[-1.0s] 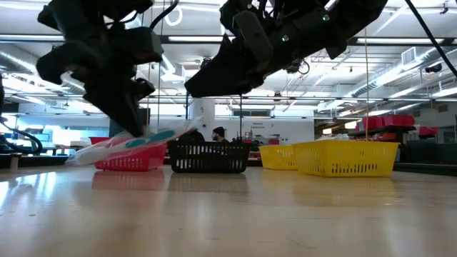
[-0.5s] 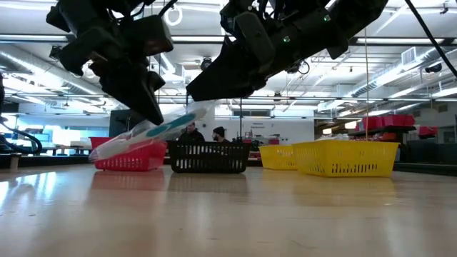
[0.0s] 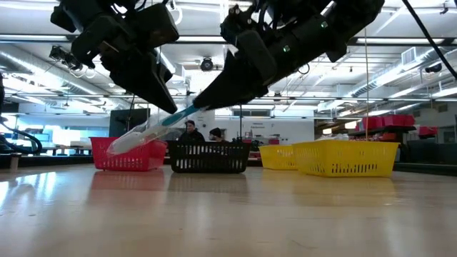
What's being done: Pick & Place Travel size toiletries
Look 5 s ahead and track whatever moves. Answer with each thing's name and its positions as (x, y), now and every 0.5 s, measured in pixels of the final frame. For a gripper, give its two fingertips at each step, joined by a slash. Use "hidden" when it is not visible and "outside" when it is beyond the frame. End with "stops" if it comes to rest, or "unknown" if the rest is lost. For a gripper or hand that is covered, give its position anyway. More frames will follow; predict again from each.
wrapped teal and white toothbrush: (161, 127) (161, 126) (175, 124) (189, 123) (202, 121) (259, 110) (290, 107) (284, 127) (287, 135) (293, 138) (309, 141)
robot's left gripper: (172, 111)/(172, 111) (176, 109)/(176, 109) (180, 105)/(180, 105) (181, 105)/(179, 105) (185, 107)/(184, 107) (184, 108)/(183, 108) (187, 104)/(186, 104) stops
robot's right gripper: (194, 102)/(199, 107) (193, 100)/(195, 105) (195, 104)/(196, 106) (199, 110)/(199, 111) (227, 99)/(228, 100) (306, 63)/(306, 64) (304, 89)/(305, 89) (295, 111)/(296, 111) (297, 120)/(298, 120) (300, 120)/(304, 118) (303, 119)/(309, 116)

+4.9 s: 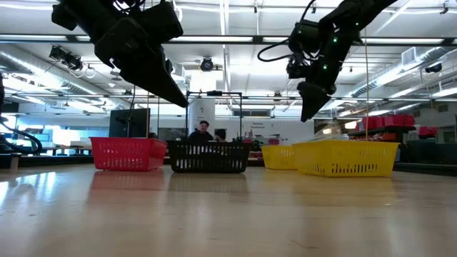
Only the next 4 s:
robot's left gripper: (186, 104)/(185, 103) (185, 51)/(185, 49) (140, 3)/(140, 2) (126, 24)/(126, 23) (115, 29)/(115, 29) (115, 44)/(115, 44) (115, 46)/(114, 45) (115, 55)/(113, 53) (115, 55)/(113, 53)
robot's right gripper: (303, 122)/(308, 119) (302, 78)/(305, 80) (327, 6)/(327, 6) (347, 11)/(346, 11) (370, 12)/(370, 12) (353, 50)/(353, 50) (349, 65)/(349, 65) (350, 81)/(350, 82) (350, 82)/(350, 82)

